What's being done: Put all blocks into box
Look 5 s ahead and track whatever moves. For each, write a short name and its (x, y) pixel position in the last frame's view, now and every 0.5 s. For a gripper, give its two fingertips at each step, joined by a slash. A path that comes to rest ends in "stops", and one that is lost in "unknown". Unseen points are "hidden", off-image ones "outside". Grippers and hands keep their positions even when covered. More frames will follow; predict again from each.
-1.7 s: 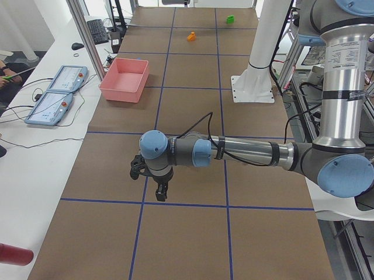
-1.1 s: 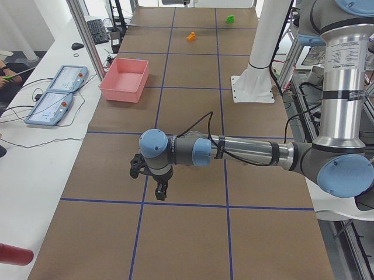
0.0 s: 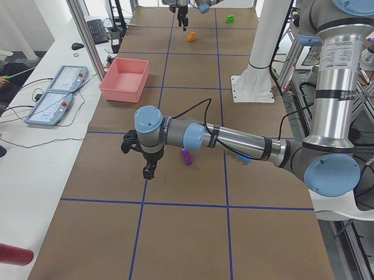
orange block: (191, 37) (191, 37) (191, 37) (191, 37) (188, 32) (184, 26) (175, 22) (167, 21) (158, 21) (150, 25) (141, 34)
robot's left gripper: (152, 177)/(160, 158) (150, 174)/(158, 156) (150, 172)/(159, 154) (151, 171)/(160, 153) (152, 168)/(160, 151) (158, 160)/(168, 144) (165, 155)/(179, 144) (178, 153)/(193, 145) (183, 152)/(198, 145) (180, 154)/(195, 147) (181, 158)/(195, 150)
robot's right gripper: (185, 31)/(180, 27) (189, 34)/(185, 30) (193, 37)/(188, 32) (194, 40)/(190, 36) (193, 39)/(191, 37) (187, 29)/(186, 28) (179, 25)/(177, 24) (168, 23)/(168, 22) (159, 21)/(160, 20) (151, 30)/(151, 30) (139, 38)/(140, 37)

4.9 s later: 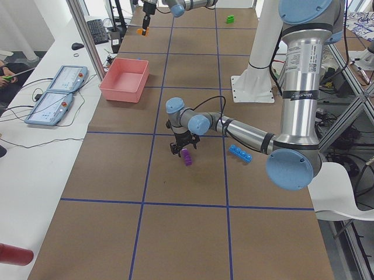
orange block: (143, 32) (136, 40) (130, 49) (129, 53) (130, 58) (132, 66) (135, 73) stops
purple block: (186, 157) (186, 157) (186, 157) (186, 157) (185, 149) (182, 135) (180, 121) (170, 104) (154, 86) (131, 68) (120, 58)
robot's left gripper: (180, 157)/(195, 149) (183, 159)/(197, 152) (183, 160)/(197, 152) (183, 160)/(195, 154) (186, 156)/(192, 154) (187, 151)/(192, 149) (181, 130)/(186, 126) (170, 104)/(173, 100) (153, 84)/(155, 79) (131, 66)/(132, 61) (123, 62)/(124, 57)
robot's right gripper: (142, 37)/(143, 36) (135, 44)/(136, 43) (131, 53)/(132, 51) (129, 58)/(130, 56) (129, 62)/(130, 60) (129, 62)/(131, 57) (130, 57)/(132, 52) (140, 43)/(140, 37) (144, 37)/(141, 30) (144, 38)/(140, 32) (142, 46)/(138, 40)

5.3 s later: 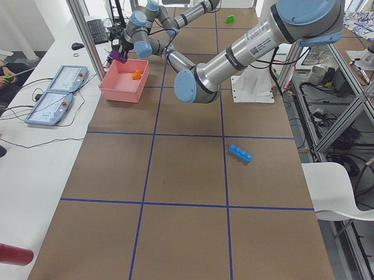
purple block: (118, 57) (120, 67) (123, 77) (124, 85) stops
small blue block: hidden hidden hidden hidden hidden hidden hidden (135, 55) (133, 53) (131, 57) (130, 69)
robot's left gripper: (122, 60)/(123, 56) (119, 65)/(120, 60) (120, 72)/(121, 68) (121, 74)/(123, 67) (120, 65)/(123, 55) (124, 61)/(128, 50) (133, 56)/(137, 46) (150, 73)/(154, 63) (165, 108)/(172, 98) (180, 132)/(189, 122) (197, 148)/(206, 137)
robot's right gripper: (141, 53)/(137, 46) (140, 60)/(136, 53) (141, 61)/(137, 54) (139, 63)/(135, 56) (139, 64)/(136, 57) (139, 64)/(137, 59) (137, 62)/(136, 59) (133, 50)/(131, 48) (131, 44)/(130, 42) (129, 58)/(128, 56) (127, 64)/(126, 61)

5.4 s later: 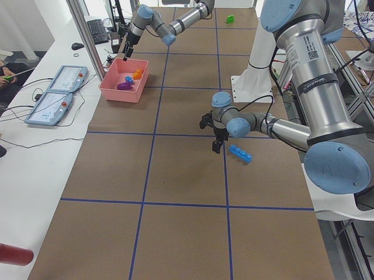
long blue block: (240, 153) (240, 153) (240, 153) (240, 153) (241, 152) (240, 146) (238, 137) (228, 126) (214, 110) (205, 103) (197, 97)
robot's left gripper: (217, 152)/(224, 140) (230, 156)/(238, 145) (236, 156)/(243, 144) (237, 156)/(243, 146) (238, 157)/(243, 149) (240, 150)/(242, 146) (236, 139)/(238, 134) (224, 126)/(225, 121) (212, 112)/(213, 107) (202, 103)/(204, 97) (194, 96)/(196, 91)
robot's right gripper: (125, 62)/(124, 55) (128, 54)/(127, 48) (140, 39)/(139, 34) (152, 23)/(150, 18) (156, 15)/(153, 10) (162, 13)/(159, 8) (175, 16)/(172, 12) (187, 19)/(186, 14) (202, 24)/(199, 18) (217, 21)/(214, 16) (226, 19)/(222, 15)

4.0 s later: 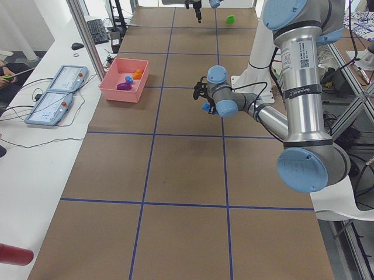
long blue block: (214, 110) (205, 103) (197, 97) (189, 90) (186, 86) (171, 77) (156, 68) (143, 62) (138, 72) (135, 82) (135, 85)
green block: (230, 19) (230, 19) (230, 19) (230, 19) (230, 20) (232, 17) (234, 15) (234, 12) (228, 11) (220, 10) (204, 7)
robot's left gripper: (212, 112)/(213, 107) (202, 103)/(204, 97) (194, 96)/(196, 91) (189, 95)/(191, 90) (184, 90)/(186, 85) (172, 76)/(174, 71) (160, 65)/(161, 61) (140, 63)/(141, 58) (126, 69)/(126, 64) (126, 74)/(125, 64) (129, 70)/(127, 58)
robot's right gripper: (202, 24)/(199, 18) (217, 21)/(214, 16) (226, 19)/(222, 15) (229, 20)/(224, 16) (230, 21)/(226, 17) (230, 21)/(228, 19) (234, 17)/(232, 15) (233, 13)/(231, 12) (228, 12)/(226, 10) (219, 11)/(218, 9) (202, 9)/(201, 7)

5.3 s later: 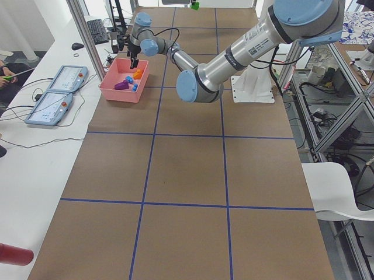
green block: (195, 6) (176, 9) (157, 11) (141, 22) (131, 42) (128, 55) (127, 62) (127, 69) stops
robot's left gripper: (132, 70)/(130, 59) (133, 92)/(133, 80) (137, 109)/(139, 98) (138, 123)/(142, 112) (140, 130)/(144, 118) (141, 135)/(145, 123) (144, 146)/(150, 134) (140, 159)/(149, 145) (140, 162)/(148, 147) (142, 168)/(150, 152) (150, 178)/(156, 161)
robot's right gripper: (191, 5)/(190, 3) outside (153, 4)/(152, 1) (137, 23)/(137, 21) (128, 40)/(128, 38) (125, 54)/(126, 51) (124, 53)/(125, 48) (125, 38)/(127, 32) (139, 23)/(140, 18) (157, 17)/(158, 12) (169, 14)/(170, 10)

